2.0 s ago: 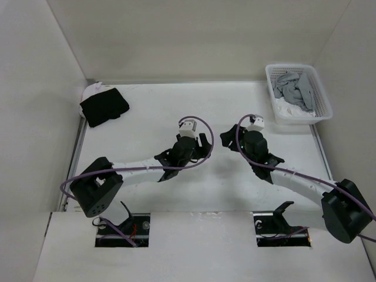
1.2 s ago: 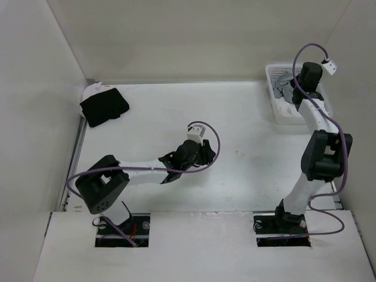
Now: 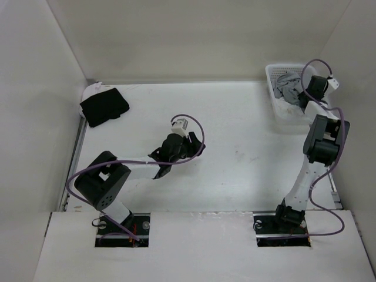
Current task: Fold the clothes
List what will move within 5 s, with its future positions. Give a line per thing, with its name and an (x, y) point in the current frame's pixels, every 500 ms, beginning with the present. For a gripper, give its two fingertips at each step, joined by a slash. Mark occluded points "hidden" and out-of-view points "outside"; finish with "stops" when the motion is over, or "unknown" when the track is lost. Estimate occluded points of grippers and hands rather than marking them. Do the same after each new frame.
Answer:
grey tank top: (293, 89) (278, 75) (233, 98) (190, 128) (196, 122) (197, 143) (198, 141) (199, 140) stops
robot's left gripper: (197, 145)/(205, 145) (190, 138)/(198, 137) (162, 125)/(169, 122) (140, 136)/(146, 130) (136, 134)/(142, 128) (148, 146)/(155, 141) (167, 154)/(175, 151) (161, 152)/(169, 148) (168, 155)/(176, 151) (175, 154)/(183, 151) (166, 153)/(174, 148)
robot's right gripper: (306, 95)/(306, 95) (305, 41)/(305, 41) (271, 2)/(271, 2) (206, 67)/(206, 67) (199, 100)/(199, 100) (214, 152)/(215, 153) (182, 170)/(191, 167) (180, 175)/(188, 172) (198, 165)/(198, 165) (195, 164)/(199, 163) (183, 164)/(191, 161)

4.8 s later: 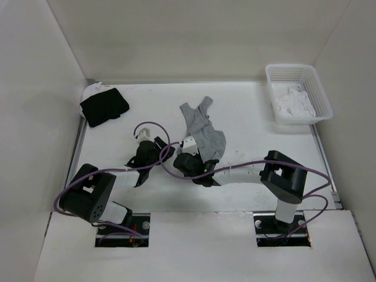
grey tank top: (201, 139) (201, 139) (204, 143) (201, 129) (197, 127) (197, 143) (198, 149) (200, 149) (200, 147) (189, 136) (180, 131)
robot's left gripper: (167, 153)/(174, 148) (173, 156)/(181, 153) (183, 154)/(187, 153) (181, 132)/(183, 131) (151, 82)/(153, 81) (145, 147)/(147, 144) (143, 154)/(152, 148) (147, 146)/(157, 139) (158, 135)/(160, 134) (155, 100)/(156, 99) (150, 90)/(151, 89)
robot's right gripper: (186, 165)/(194, 162) (194, 165)/(195, 164) (216, 159)/(216, 159) (232, 135)/(232, 135) (242, 78)/(242, 78) (225, 172)/(226, 173) (226, 152)/(237, 156) (191, 120)/(203, 119) (188, 121)/(199, 121) (195, 133)/(195, 133) (201, 120)/(201, 120)

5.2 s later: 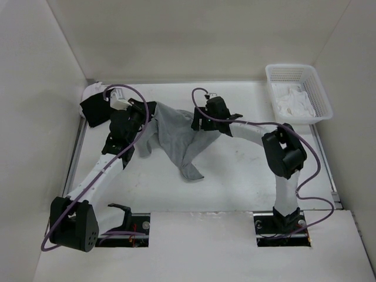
grey tank top: (177, 133) (177, 134) (178, 129) (167, 126) (163, 141) (178, 146) (185, 138) (191, 129) (194, 124) (191, 125) (181, 125)
robot's left gripper: (153, 103)/(155, 102) (149, 102)/(150, 101) (145, 98)/(146, 97) (111, 77)/(113, 76) (147, 69)/(149, 68) (155, 87)/(162, 84) (151, 140)/(157, 137) (155, 145)/(161, 143) (159, 141)/(161, 141) (148, 125)/(150, 125) (151, 136)/(152, 135)
robot's right gripper: (192, 126)/(204, 126) (182, 119)/(186, 119) (189, 117)/(189, 117) (196, 115)/(196, 115) (182, 133)/(182, 133) (192, 97)/(195, 97) (209, 129)/(209, 129) (214, 152)/(215, 152) (210, 152)/(215, 152) (211, 153)/(221, 155) (193, 152)/(199, 154)

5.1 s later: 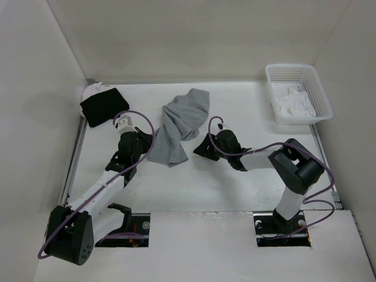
grey tank top: (180, 125) (181, 126) (182, 132) (184, 137) (184, 137) (184, 137) (184, 137) (185, 133) (196, 113) (190, 114) (182, 100)
robot's left gripper: (150, 136)/(152, 135) (152, 126)/(153, 126) (169, 124)/(170, 124) (146, 134)/(148, 134) (147, 136)/(149, 135) (149, 136)/(150, 135) (148, 135)/(149, 134) (146, 123)/(147, 122) (92, 67)/(93, 66) (75, 38)/(76, 36) (117, 52)/(118, 51)
robot's right gripper: (194, 152)/(201, 154) (183, 155)/(183, 155) (215, 123)/(215, 123) (207, 170)/(214, 168) (214, 170)/(222, 171) (210, 169)/(215, 170) (211, 170)/(214, 171) (216, 150)/(216, 150) (279, 61)/(279, 61) (290, 11)/(290, 11) (228, 27)/(228, 27)

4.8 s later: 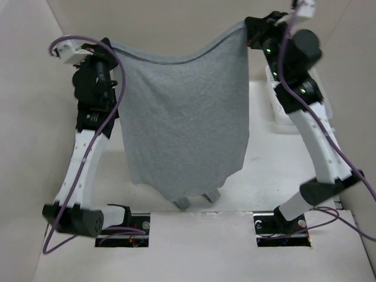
grey tank top: (183, 118) (181, 69) (179, 68) (186, 121) (188, 141) (188, 134) (190, 113) stops
robot's left gripper: (104, 39)/(106, 38) (106, 31)/(107, 29) (105, 52)/(106, 51) (127, 134)/(128, 133) (128, 156)/(129, 155) (135, 104)/(136, 103) (142, 92)/(148, 87) (139, 135)/(144, 129) (143, 138)/(145, 134) stops
robot's right gripper: (248, 16)/(248, 16) (237, 7)/(237, 7) (246, 51)/(246, 51) (241, 141)/(241, 141) (230, 174)/(230, 174) (238, 103)/(238, 103) (232, 83)/(239, 87) (226, 117)/(226, 117) (232, 134)/(239, 138) (230, 134)/(235, 139) (231, 137)/(235, 141)

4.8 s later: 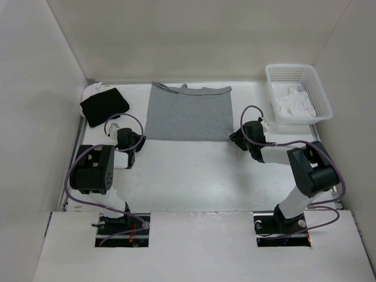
grey tank top: (190, 114) (190, 114) (191, 117) (185, 145) (185, 166) (187, 144) (188, 134) (190, 137) (191, 139) (190, 140) (176, 144)
robot's left gripper: (144, 138)/(144, 136) (144, 137)/(145, 136) (142, 132)/(142, 131) (103, 115)/(104, 115) (122, 121)/(122, 120) (138, 106)/(139, 105) (134, 120)/(135, 119) (138, 144)/(139, 143) (141, 149)/(143, 146) (167, 151)/(170, 149) (140, 151)/(142, 149)
robot's right gripper: (231, 136)/(235, 140) (232, 138)/(233, 139) (237, 134)/(237, 134) (258, 123)/(258, 123) (239, 117)/(239, 117) (227, 98)/(227, 98) (234, 116)/(234, 116) (240, 136)/(240, 136) (237, 144)/(242, 148) (234, 140)/(240, 145) (222, 154)/(231, 159)

